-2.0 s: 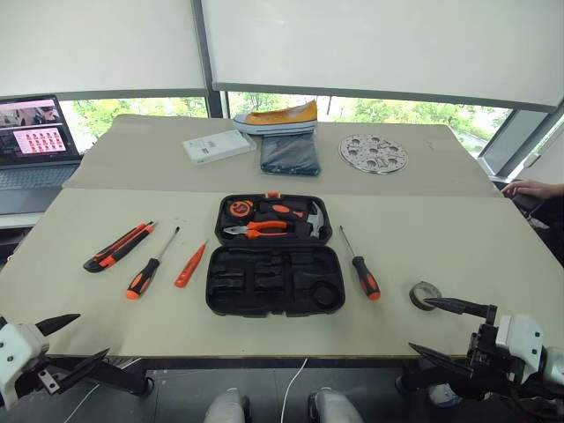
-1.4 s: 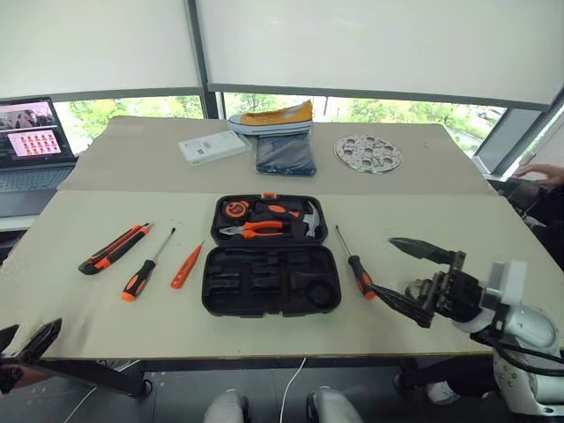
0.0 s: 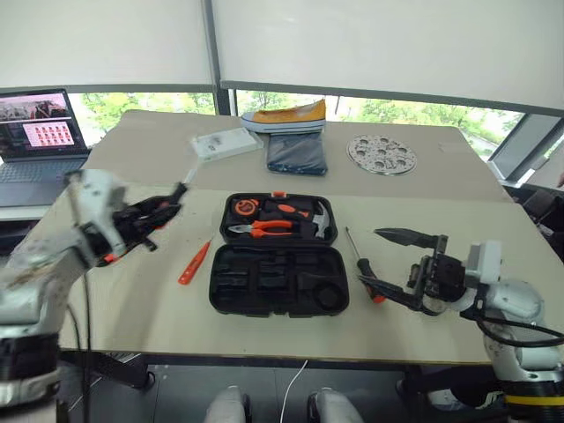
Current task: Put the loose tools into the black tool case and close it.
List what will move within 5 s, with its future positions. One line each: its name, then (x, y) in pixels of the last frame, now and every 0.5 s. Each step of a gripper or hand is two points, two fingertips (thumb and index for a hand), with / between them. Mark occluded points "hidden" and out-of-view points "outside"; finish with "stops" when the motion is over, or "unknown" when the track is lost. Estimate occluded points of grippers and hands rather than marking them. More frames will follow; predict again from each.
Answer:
orange and black flathead screwdriver: (178, 192) (257, 241) (256, 256) stops
orange and black Phillips screwdriver: (361, 268) (361, 268) (361, 268) (361, 268) (361, 268) (361, 268) (361, 268) (361, 268) (361, 268) (332, 266) (296, 264)
left gripper: (171, 197)/(182, 205) (240, 240)/(242, 247) (242, 252)/(244, 259) (251, 250)/(253, 259) (262, 249)/(264, 255) (275, 250)/(277, 256) (239, 227)/(244, 254) (207, 268)/(221, 309) (212, 264)/(227, 306) (204, 260)/(222, 299) (191, 250)/(215, 284)
right gripper: (374, 231)/(358, 277) (379, 229)/(366, 271) (377, 236)/(363, 279) (375, 241)/(361, 283) (369, 253)/(359, 293) (368, 256)/(357, 296) (430, 268)/(400, 291) (442, 287)/(406, 304) (386, 271)/(359, 284) (347, 265)/(334, 277) (309, 261)/(306, 271)
human hand: (562, 182)/(558, 186) (560, 175)/(551, 180) (560, 179)/(552, 183) (562, 182)/(556, 187) (561, 182)/(553, 186) (562, 184)/(556, 189) (561, 183)/(554, 186) (558, 180)/(545, 182) (562, 180)/(557, 183) stops

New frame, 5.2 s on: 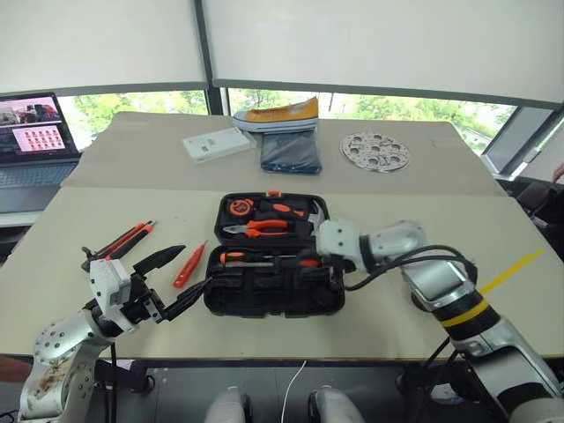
orange and black Phillips screwdriver: (282, 263) (286, 265) (293, 264) (293, 266) stops
orange voltage tester pen: (189, 266) (189, 266) (189, 266) (189, 266) (189, 266) (189, 266) (189, 266) (189, 266) (189, 266) (183, 257) (218, 258)
left gripper: (186, 246)/(212, 278) (189, 251)/(215, 283) (190, 248)/(216, 280) (189, 248)/(215, 280) (186, 249)/(213, 280) (185, 253)/(212, 282) (95, 283)/(132, 300) (108, 280)/(144, 293) (152, 267)/(184, 278) (171, 256)/(188, 263) (213, 255)/(217, 264)
right gripper: (294, 259)/(295, 269) (298, 260)/(300, 272) (307, 256)/(309, 269) (299, 254)/(302, 265) (282, 252)/(284, 256) (277, 258)/(278, 263) (320, 243)/(313, 275) (334, 230)/(325, 272) (338, 218)/(329, 265) (338, 218)/(328, 264) (351, 230)/(342, 275)
human hand: (560, 178)/(553, 182) (559, 177)/(549, 180) (560, 177)/(548, 180) (560, 177)/(551, 181) (559, 177)/(549, 181) (555, 178)/(541, 180) (558, 176)/(547, 180) (560, 175)/(548, 178) (560, 174)/(546, 176) (559, 168)/(547, 170) (559, 169)/(548, 171)

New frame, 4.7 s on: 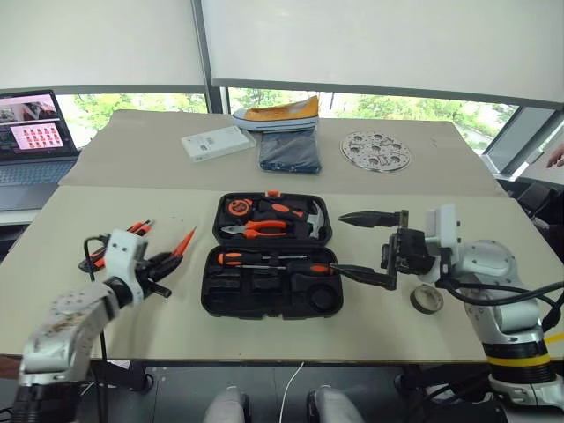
orange voltage tester pen: (179, 250) (244, 263) (244, 273) stops
left gripper: (174, 253)/(182, 256) (240, 256)/(240, 270) (238, 270)/(238, 280) (240, 272)/(241, 282) (240, 271)/(242, 280) (240, 271)/(241, 277) (246, 270)/(246, 276) (254, 269)/(254, 274) (165, 268)/(188, 278) (38, 312)/(83, 315) (47, 264)/(88, 265)
right gripper: (338, 219)/(329, 265) (359, 238)/(351, 282) (362, 247)/(354, 291) (363, 251)/(354, 295) (361, 249)/(352, 293) (357, 250)/(349, 293) (354, 249)/(345, 291) (352, 247)/(342, 289) (348, 241)/(335, 283) (348, 238)/(331, 279) (337, 245)/(323, 290)
human hand: (558, 166)/(546, 167) (561, 171)/(549, 174) (561, 173)/(551, 177) (561, 174)/(552, 178) (561, 174)/(549, 177) (561, 175)/(550, 179) (561, 176)/(550, 179) (561, 176)/(549, 179) (559, 175)/(546, 177) (559, 176)/(545, 179) (561, 180)/(549, 183)

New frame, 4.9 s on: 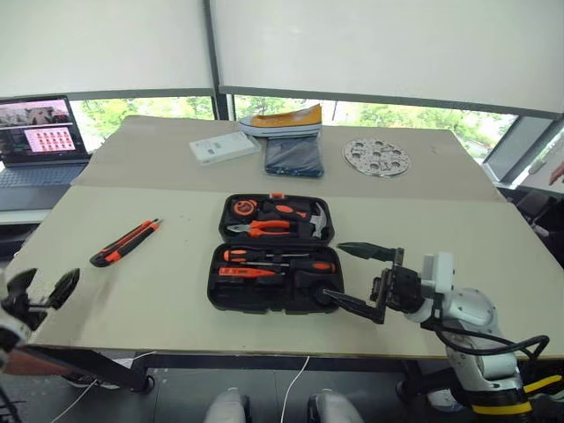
orange and black utility knife: (118, 248) (118, 248) (124, 247) (202, 264) (256, 284) (261, 294) (262, 298) stops
left gripper: (37, 269)/(79, 269) (89, 245)/(123, 251) (121, 237)/(142, 244) (197, 263)/(207, 272) (250, 289)/(257, 298) (260, 293)/(266, 301) (270, 264)/(272, 271) (266, 275)/(266, 281) (266, 289)/(266, 295) (269, 260)/(273, 277) (216, 265)/(223, 302)
right gripper: (337, 246)/(323, 291) (338, 243)/(323, 287) (341, 240)/(325, 285) (364, 248)/(353, 294) (377, 255)/(367, 301) (375, 256)/(363, 303) (373, 255)/(360, 300) (372, 255)/(359, 300) (371, 256)/(357, 300) (397, 257)/(378, 297) (484, 319)/(449, 345)

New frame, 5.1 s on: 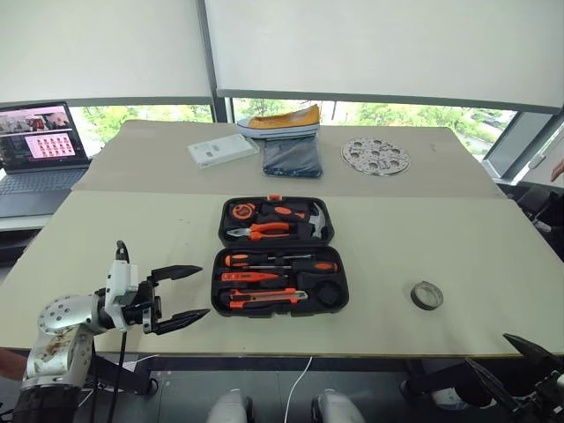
orange and black flathead screwdriver: (263, 259) (263, 259) (263, 259) (263, 259) (263, 259) (263, 259) (263, 259) (263, 261) (268, 268) (275, 275) (276, 276)
orange and black Phillips screwdriver: (298, 267) (298, 267) (298, 267) (298, 267) (298, 267) (298, 267) (298, 267) (298, 272) (305, 281) (313, 284) (315, 285)
orange voltage tester pen: (252, 278) (252, 278) (252, 278) (252, 278) (252, 278) (252, 278) (252, 278) (250, 280) (255, 287) (264, 295) (266, 297)
orange and black utility knife: (263, 299) (263, 299) (263, 299) (263, 299) (263, 299) (263, 299) (263, 299) (260, 303) (265, 312) (278, 320) (280, 322)
roll of dark tape: (426, 296) (426, 296) (426, 296) (335, 279) (331, 285) (329, 294) (330, 294) (328, 302) (335, 314) (348, 315) (351, 315)
black tool case: (279, 257) (279, 257) (279, 257) (279, 257) (279, 257) (279, 257) (279, 257) (278, 261) (284, 269) (293, 274) (295, 275)
left gripper: (203, 268)/(211, 310) (241, 265)/(248, 316) (246, 270)/(253, 323) (234, 273)/(242, 323) (230, 280)/(239, 328) (226, 278)/(234, 323) (159, 237)/(175, 247) (200, 242)/(207, 248) (221, 248)/(226, 254) (192, 254)/(210, 266) (227, 240)/(231, 247)
right gripper: (503, 334)/(465, 358) (438, 281)/(422, 315) (426, 293)/(421, 305) (333, 286)/(330, 294) (330, 291)/(327, 299) (323, 293)/(328, 307) (351, 239)/(347, 256) (339, 247)/(338, 257) (347, 254)/(345, 262) (381, 239)/(367, 259) (357, 233)/(354, 242)

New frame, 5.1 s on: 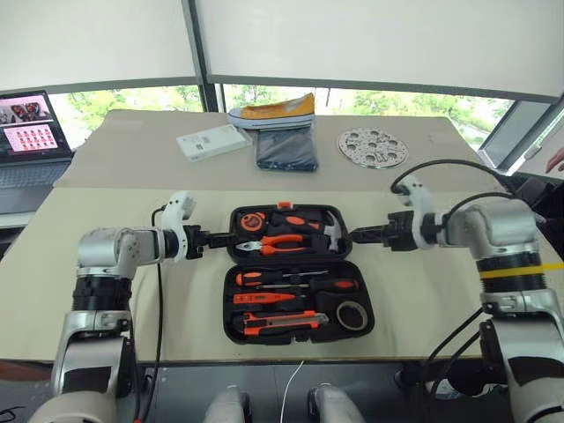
black tool case: (295, 275) (299, 274) (297, 265) (298, 264) (299, 294) (299, 294) (291, 282) (283, 267) stops
left gripper: (237, 236)/(237, 241) (241, 236)/(241, 241) (234, 228)/(235, 234) (224, 230)/(230, 240) (205, 256)/(222, 291) (215, 239)/(219, 247) (237, 248)/(237, 254) (221, 248)/(222, 253) (236, 236)/(236, 240) (276, 248)/(277, 252) (291, 253)/(291, 257)
right gripper: (349, 233)/(349, 238) (342, 237)/(342, 242) (350, 233)/(349, 238) (365, 242)/(363, 251) (382, 269)/(374, 297) (374, 321)/(374, 324) (337, 315)/(337, 319) (346, 272)/(345, 275) (352, 277)/(351, 280) (332, 281)/(332, 285) (313, 299)/(313, 302)

